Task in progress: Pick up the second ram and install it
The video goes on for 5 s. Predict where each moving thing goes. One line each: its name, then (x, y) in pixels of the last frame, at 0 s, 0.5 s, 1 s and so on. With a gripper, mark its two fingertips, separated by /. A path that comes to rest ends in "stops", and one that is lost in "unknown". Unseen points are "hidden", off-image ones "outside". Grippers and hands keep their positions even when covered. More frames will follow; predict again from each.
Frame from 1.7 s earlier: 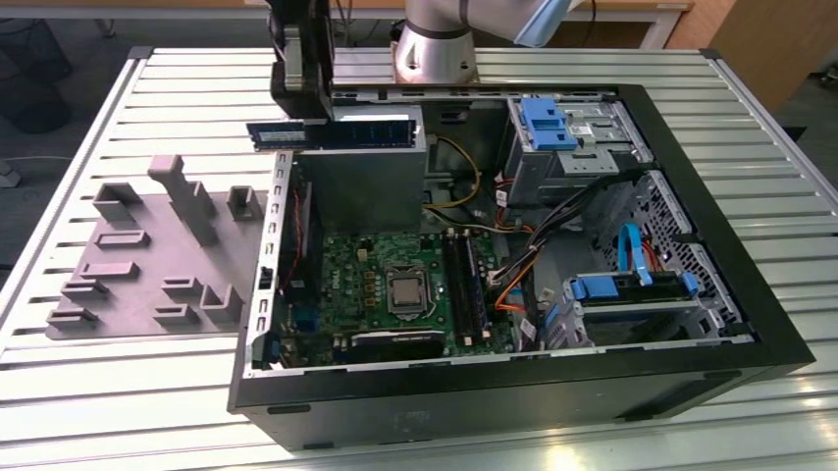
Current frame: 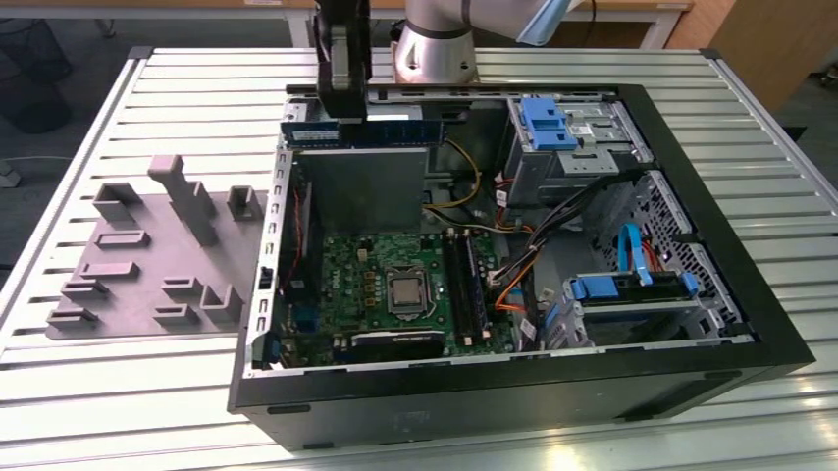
blue RAM stick: (363, 133) (372, 133) (381, 133) (390, 132) (399, 132) (409, 132) (418, 132) (427, 132) (435, 132) stops
gripper: (353, 150)/(353, 153) (362, 149)/(362, 153) (371, 149)/(372, 152) (381, 148)/(381, 151) (390, 147)/(390, 151) (399, 147)/(399, 150) (408, 146)/(408, 150) (417, 146)/(418, 149) (426, 145)/(426, 149) stops

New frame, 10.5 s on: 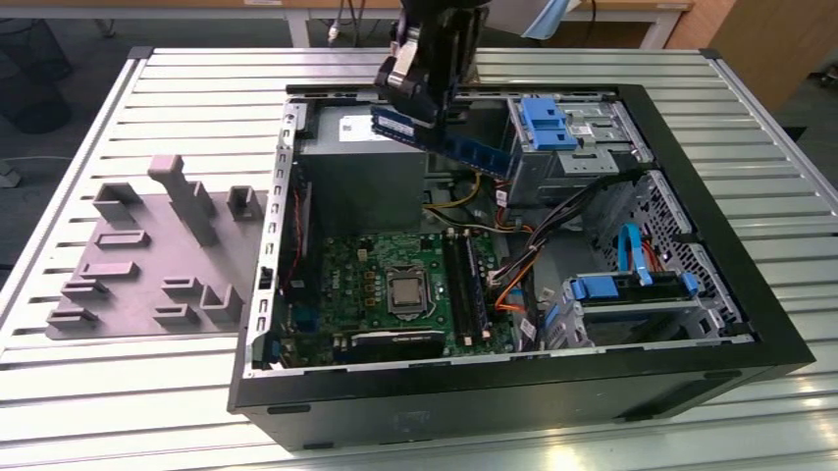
blue RAM stick: (441, 144) (441, 147) (441, 149) (441, 152) (441, 155) (440, 158) stops

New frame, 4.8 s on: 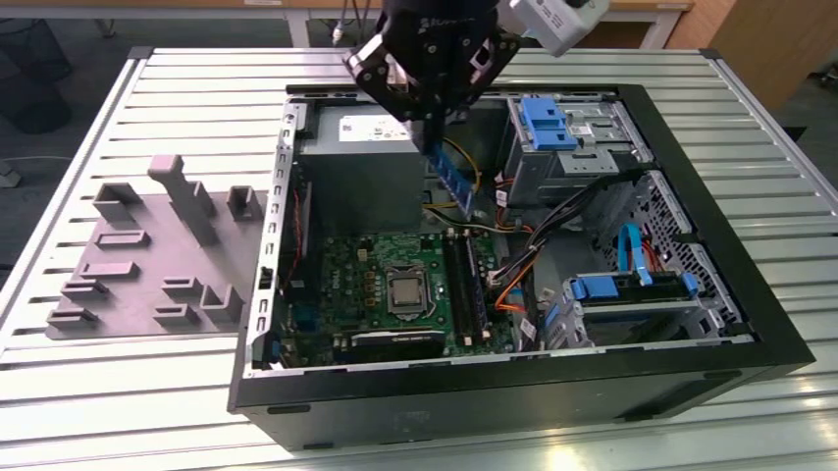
blue RAM stick: (439, 164) (438, 165) (437, 166) (437, 166) (436, 166) (436, 166) (440, 171) (444, 175) (448, 179) (451, 183) (453, 186)
gripper: (429, 158)/(425, 160) (429, 159)/(425, 160) (429, 159)/(425, 160) (429, 159)/(424, 160) (429, 159)/(424, 160) (429, 160)/(425, 160) (430, 162)/(425, 163) (435, 166)/(430, 167) (444, 168)/(440, 168) stops

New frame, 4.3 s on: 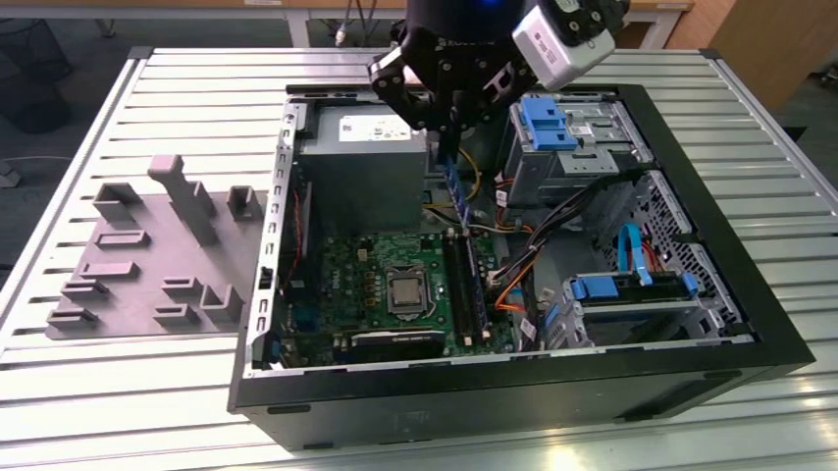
blue RAM stick: (450, 182) (452, 185) (454, 188) (456, 192) (459, 196) (462, 203) (466, 209) (470, 216) (470, 219) stops
gripper: (448, 168)/(444, 169) (448, 169)/(443, 169) (449, 171)/(445, 171) (454, 176)/(449, 176) (455, 181)/(451, 181) (460, 183)/(456, 183) (464, 188)/(460, 189) (469, 194)/(465, 194) stops

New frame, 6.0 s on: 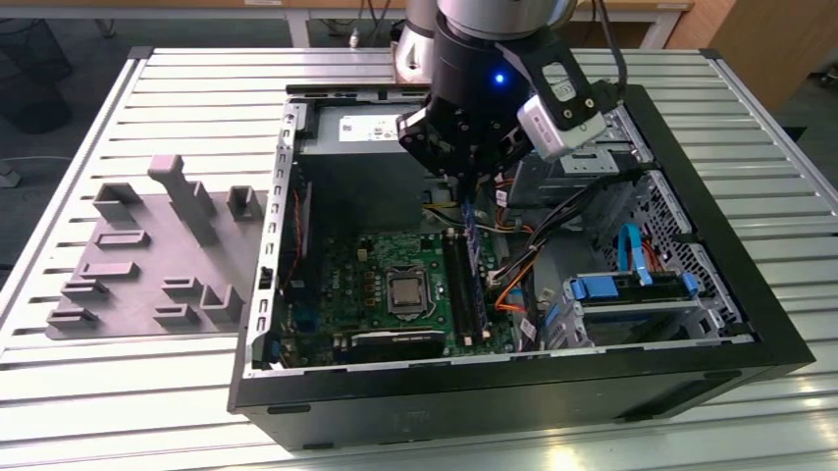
blue RAM stick: (469, 230) (469, 238) (469, 245) (469, 250) (470, 253) (470, 257) (469, 262) (468, 264) (468, 267) stops
gripper: (468, 207)/(464, 207) (467, 215)/(463, 215) (467, 225)/(464, 225) (467, 226)/(463, 226) (469, 228)/(465, 229) (468, 234)/(464, 235) (467, 240)/(464, 241) (466, 245)/(463, 246) (466, 246)/(463, 246) (466, 249)/(463, 250) (466, 254)/(462, 255)

